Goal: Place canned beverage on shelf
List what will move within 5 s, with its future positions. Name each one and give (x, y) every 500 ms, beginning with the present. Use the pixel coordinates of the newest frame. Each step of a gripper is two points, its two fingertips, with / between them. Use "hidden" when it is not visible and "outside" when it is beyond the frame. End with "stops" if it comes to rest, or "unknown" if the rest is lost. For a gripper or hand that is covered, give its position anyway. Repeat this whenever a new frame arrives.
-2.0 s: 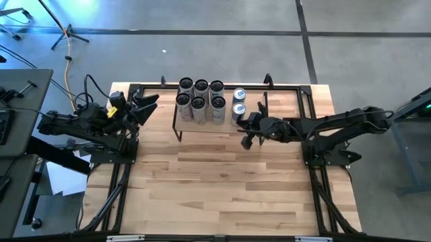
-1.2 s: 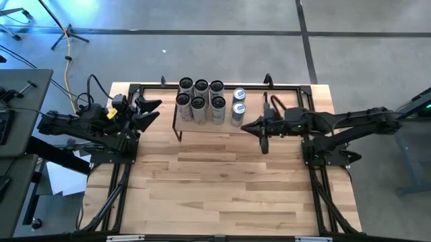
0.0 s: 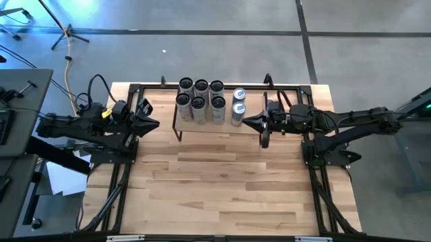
robot's left gripper: (159, 124)/(159, 124) (161, 120)/(161, 120) (160, 119)/(160, 119) (164, 118)/(164, 118) (167, 118)/(167, 118) (167, 118)/(167, 118) (167, 118)/(167, 118) (167, 119)/(167, 119) (158, 115)/(158, 115) (159, 117)/(159, 117) (162, 121)/(162, 121)
robot's right gripper: (242, 120)/(242, 120) (243, 122)/(243, 122) (255, 123)/(255, 123) (262, 126)/(262, 126) (266, 148)/(266, 148) (265, 139)/(265, 139) (266, 133)/(266, 133) (269, 135)/(269, 135) (272, 130)/(272, 130) (272, 131)/(272, 131) (276, 130)/(276, 130)

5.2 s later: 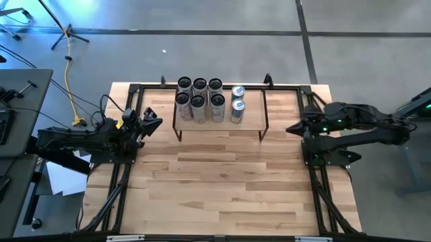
robot's left gripper: (163, 121)/(163, 121) (165, 122)/(165, 122) (166, 123)/(166, 123) (168, 124)/(168, 124) (168, 126)/(168, 126) (169, 131)/(169, 131) (170, 136)/(170, 136) stops
robot's right gripper: (284, 130)/(284, 130) (283, 130)/(283, 130) (276, 139)/(276, 139) (271, 141)/(271, 141) stops

